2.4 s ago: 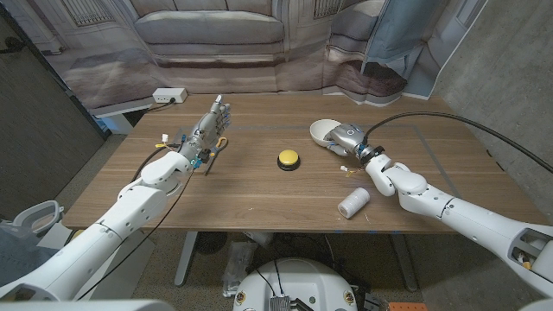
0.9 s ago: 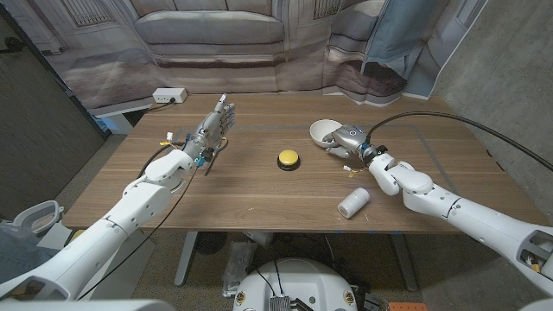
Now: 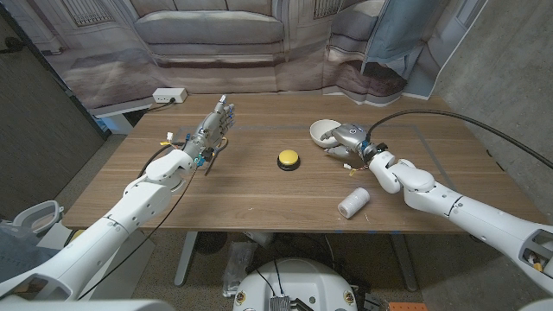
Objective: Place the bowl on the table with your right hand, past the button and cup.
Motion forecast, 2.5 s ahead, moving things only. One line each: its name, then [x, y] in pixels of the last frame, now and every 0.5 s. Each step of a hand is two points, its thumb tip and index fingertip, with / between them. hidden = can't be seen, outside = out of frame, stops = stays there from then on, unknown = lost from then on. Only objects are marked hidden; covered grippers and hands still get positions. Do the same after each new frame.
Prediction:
right robot hand: [324, 151]/[321, 139] [322, 151]/[319, 139] [321, 151]/[317, 137] [319, 147]/[317, 133] [317, 144]/[316, 128] [315, 140]/[315, 124]

